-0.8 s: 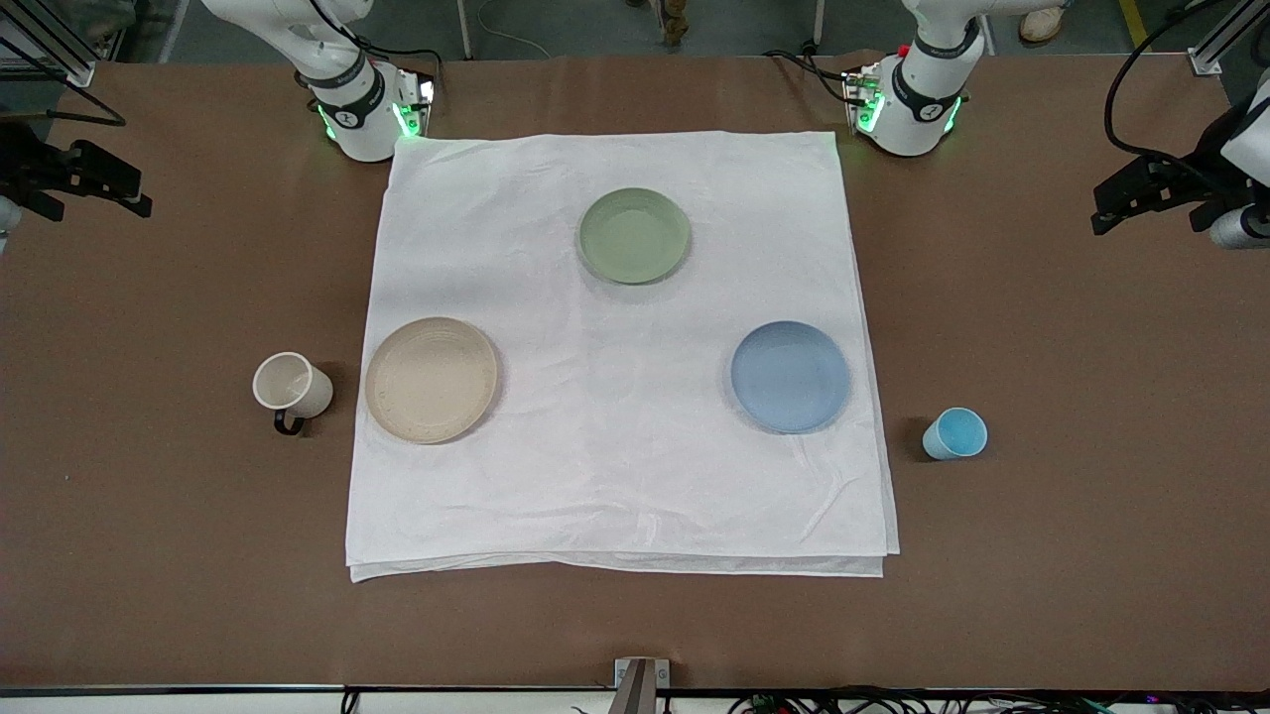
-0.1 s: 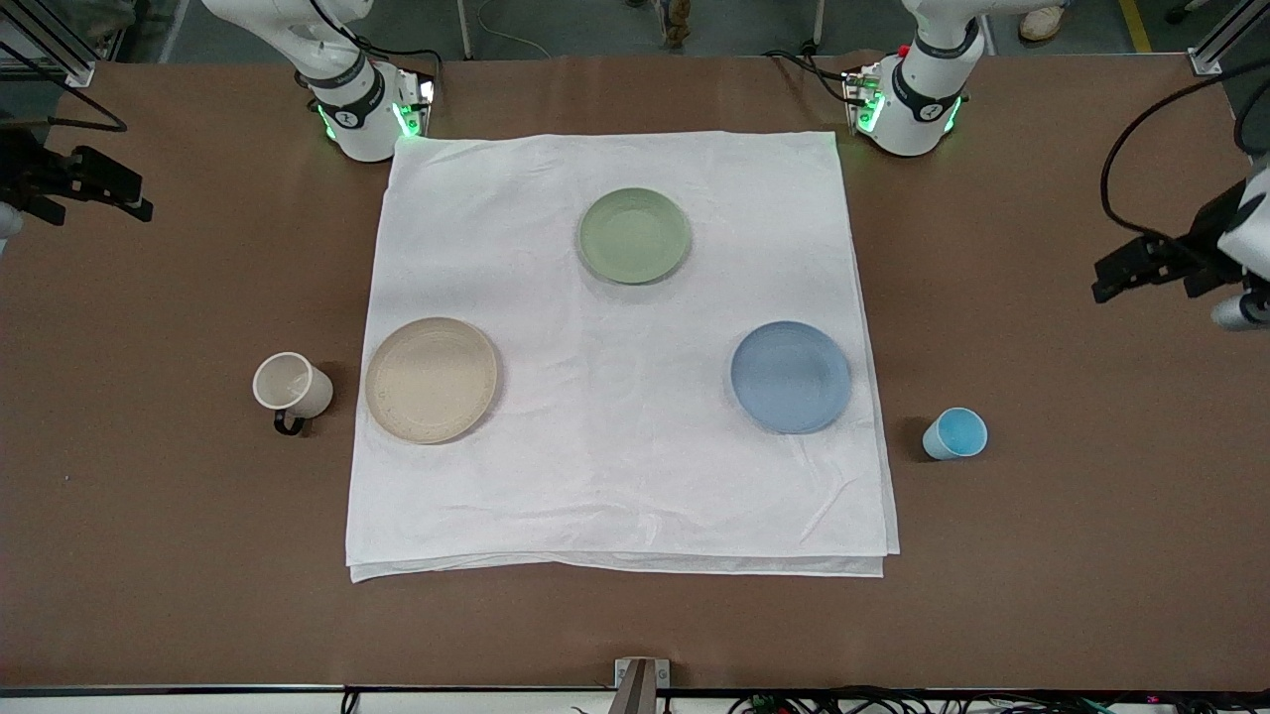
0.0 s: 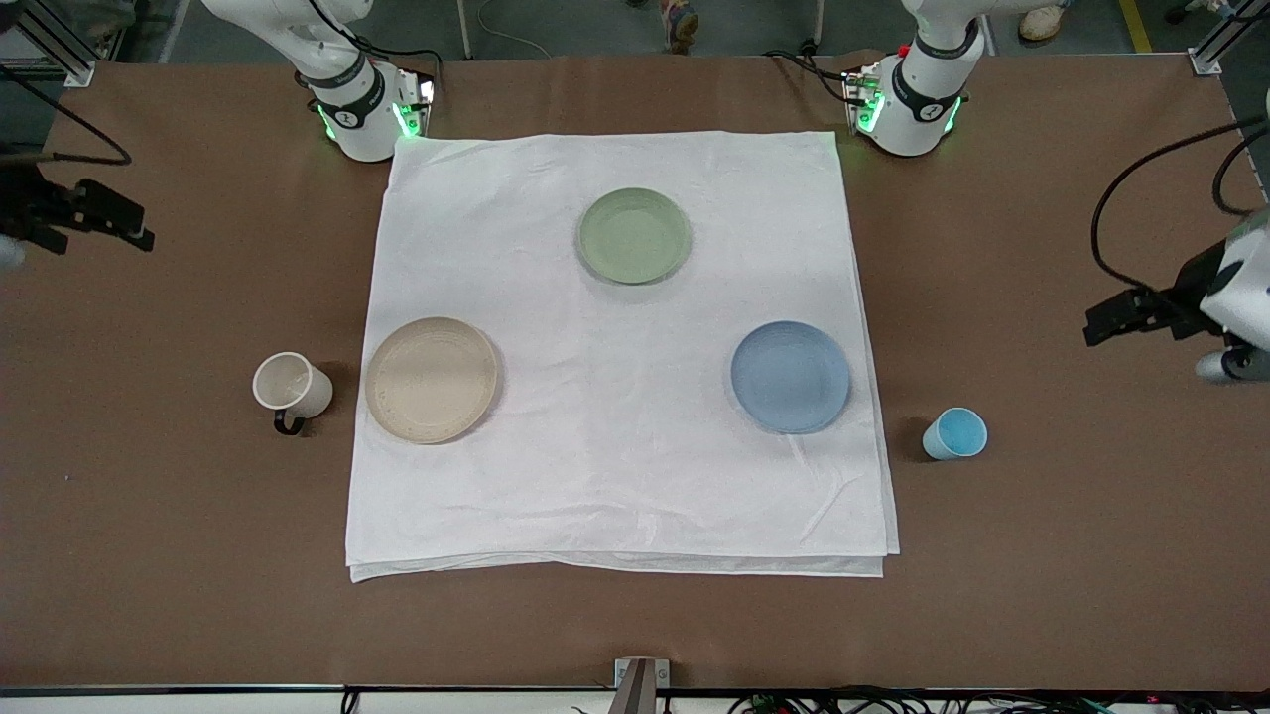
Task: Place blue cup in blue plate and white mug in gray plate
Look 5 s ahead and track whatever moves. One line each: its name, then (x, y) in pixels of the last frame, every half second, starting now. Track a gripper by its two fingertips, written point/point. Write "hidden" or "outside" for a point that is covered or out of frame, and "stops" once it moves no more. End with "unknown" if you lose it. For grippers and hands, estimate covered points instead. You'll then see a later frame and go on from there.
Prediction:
white mug: (292, 389) (292, 389) (292, 388) (296, 383) (306, 374) (416, 344) (425, 361) stops
blue cup: (955, 432) (955, 432) (954, 432) (951, 427) (937, 416) (842, 375) (801, 373) stops
robot's left gripper: (1091, 341)/(1169, 335) (1009, 432)/(1070, 427) (973, 427)/(1012, 424) (974, 428)/(981, 427) (959, 414)/(961, 414) (855, 369)/(857, 369) (815, 368)/(818, 367) (863, 397)/(903, 381) (1045, 361)/(1116, 341) (1106, 271)/(1195, 265) (1103, 220)/(1188, 218)
robot's right gripper: (69, 249)/(148, 245) (166, 401)/(232, 399) (246, 422)/(296, 425) (274, 416)/(302, 418) (294, 406)/(304, 407) (418, 375)/(429, 378) (414, 391)/(427, 394) (349, 391)/(399, 398) (187, 363)/(249, 361) (100, 334)/(174, 333) (96, 289)/(170, 290)

